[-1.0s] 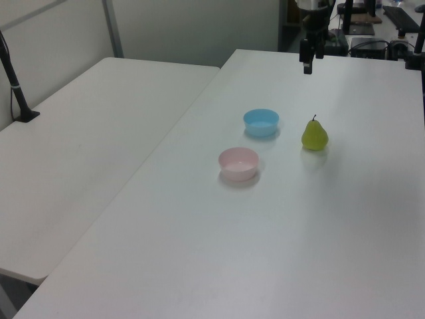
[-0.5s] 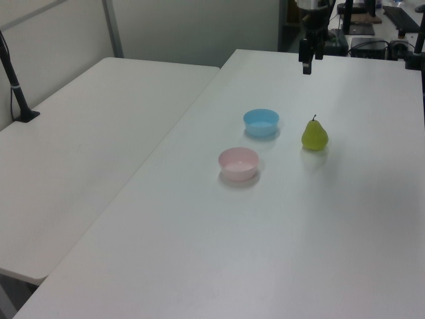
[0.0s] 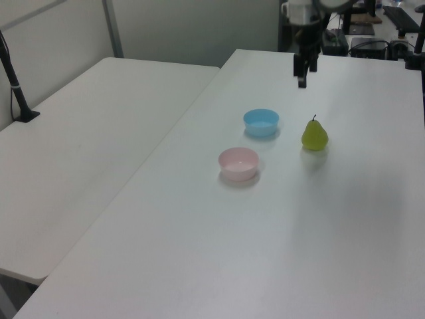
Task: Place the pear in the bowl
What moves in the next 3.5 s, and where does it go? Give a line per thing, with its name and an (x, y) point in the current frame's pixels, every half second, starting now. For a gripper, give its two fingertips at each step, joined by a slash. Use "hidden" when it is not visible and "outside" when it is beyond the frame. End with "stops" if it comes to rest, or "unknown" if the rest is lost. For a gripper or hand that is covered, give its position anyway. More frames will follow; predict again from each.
green pear: (315, 136) (315, 136) (315, 136) (314, 135) (299, 128) (270, 121) (243, 150) (235, 159)
gripper: (314, 71)/(303, 86) (304, 109)/(300, 127) (314, 119)/(315, 138) (314, 132)/(315, 147) (301, 120)/(300, 134) (268, 115)/(265, 126) (239, 151)/(233, 164) (238, 148)/(231, 165)

